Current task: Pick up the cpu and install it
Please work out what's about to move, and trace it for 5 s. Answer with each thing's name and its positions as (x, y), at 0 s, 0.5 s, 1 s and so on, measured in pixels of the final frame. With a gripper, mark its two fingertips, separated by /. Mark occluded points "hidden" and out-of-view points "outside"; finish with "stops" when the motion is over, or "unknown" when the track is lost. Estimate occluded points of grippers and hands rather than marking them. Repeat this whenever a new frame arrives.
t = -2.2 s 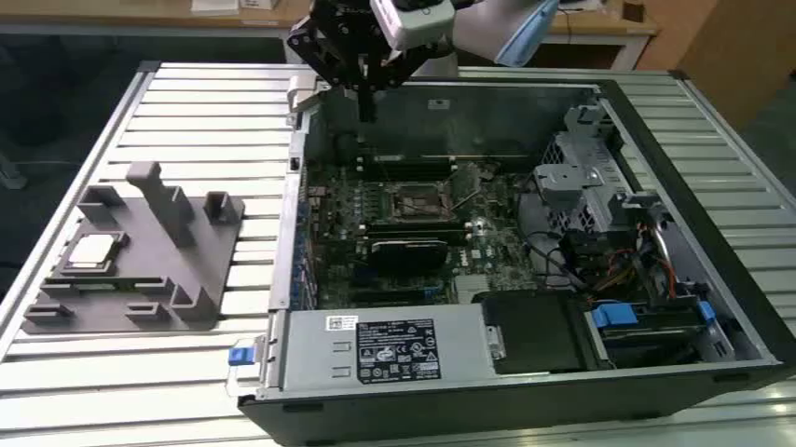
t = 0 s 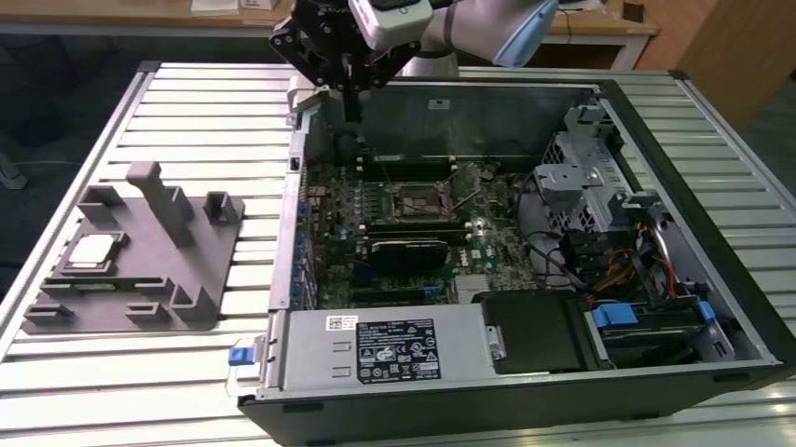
gripper: (352, 117)/(352, 117) (344, 117)/(344, 116) (336, 117)/(335, 117) (328, 117)/(327, 117) (321, 116)/(320, 116) (314, 116)/(314, 116) (308, 117)/(307, 116) (301, 116)/(300, 116) (294, 117)/(293, 116) (287, 117)/(286, 116) (280, 116)/(279, 116)

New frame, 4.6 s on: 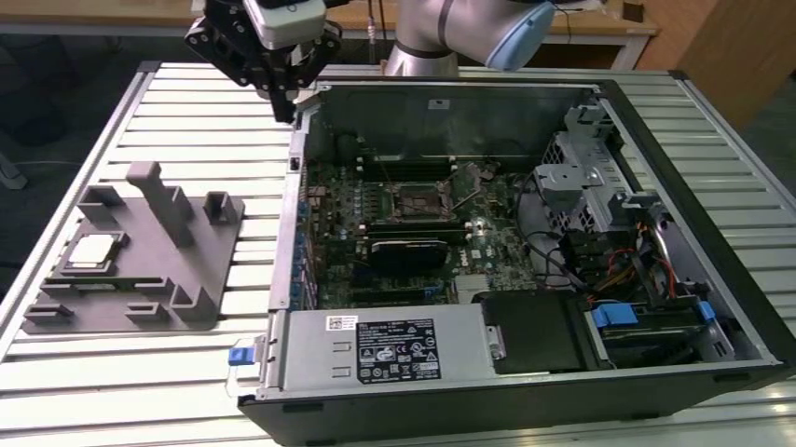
gripper: (285, 116)/(285, 116) (278, 116)/(277, 116) (271, 116)/(270, 116) (265, 117)/(265, 116) (259, 117)/(259, 117) (254, 117)/(253, 117) (247, 117)/(246, 117) (240, 117)/(240, 117) (234, 117)/(233, 117) (227, 117)/(226, 117) (220, 117)/(220, 117)

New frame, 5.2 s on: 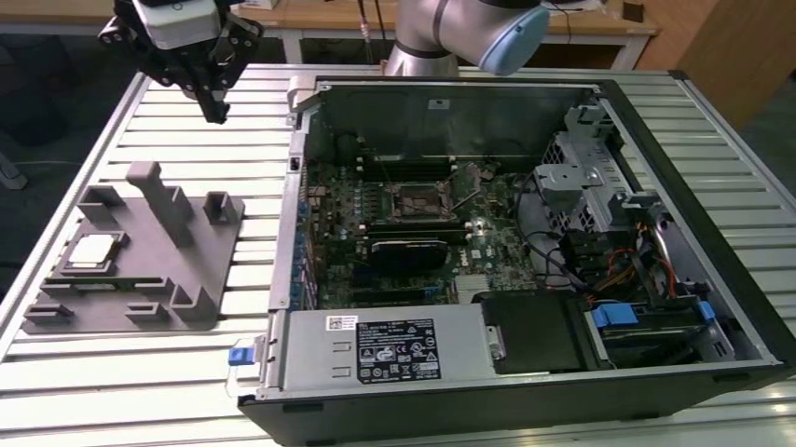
gripper: (218, 117)/(217, 117) (211, 117)/(210, 117) (203, 117)/(202, 117) (196, 117)/(195, 117) (190, 117)/(189, 117) (184, 117)/(183, 117) (178, 117)/(177, 117) (169, 118)/(169, 118) (162, 118)/(161, 118) (156, 118)/(155, 118) (149, 118)/(149, 118)

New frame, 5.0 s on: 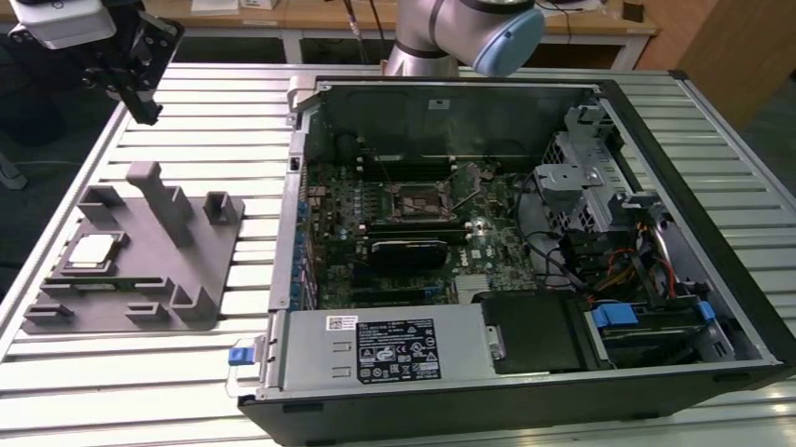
gripper: (149, 118)/(149, 118) (142, 118)/(142, 118) (136, 118)/(136, 118) (130, 118)/(130, 118) (124, 118)/(123, 118) (117, 118)/(117, 118) (112, 118)/(111, 118) (107, 120)/(106, 119) (100, 122)/(100, 122) (97, 126)/(97, 126) (96, 130)/(95, 130)

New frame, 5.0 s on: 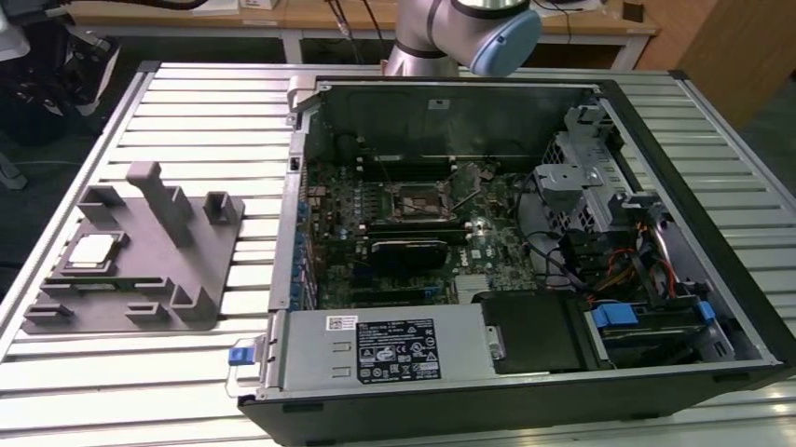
gripper: (96, 130)/(95, 130) (94, 133)/(93, 133) (92, 135)/(91, 135) (89, 136)/(89, 136) (87, 137)/(87, 137) (85, 138)/(84, 138) (82, 139)/(82, 139) (80, 141)/(79, 141) (77, 142)/(77, 142) (76, 144)/(75, 144) (74, 148)/(73, 148)

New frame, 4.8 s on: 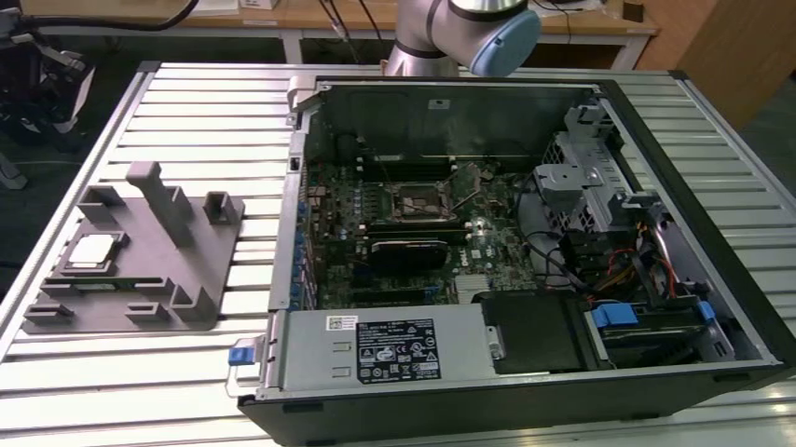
gripper: (75, 146)/(74, 146) (73, 149)/(73, 149) (72, 151)/(72, 151) (71, 152)/(70, 152) (69, 154)/(69, 154) (67, 156)/(67, 156) (66, 157)/(65, 157) (64, 159)/(63, 159) (62, 160)/(62, 160) (61, 163)/(61, 163) (61, 167)/(60, 167)

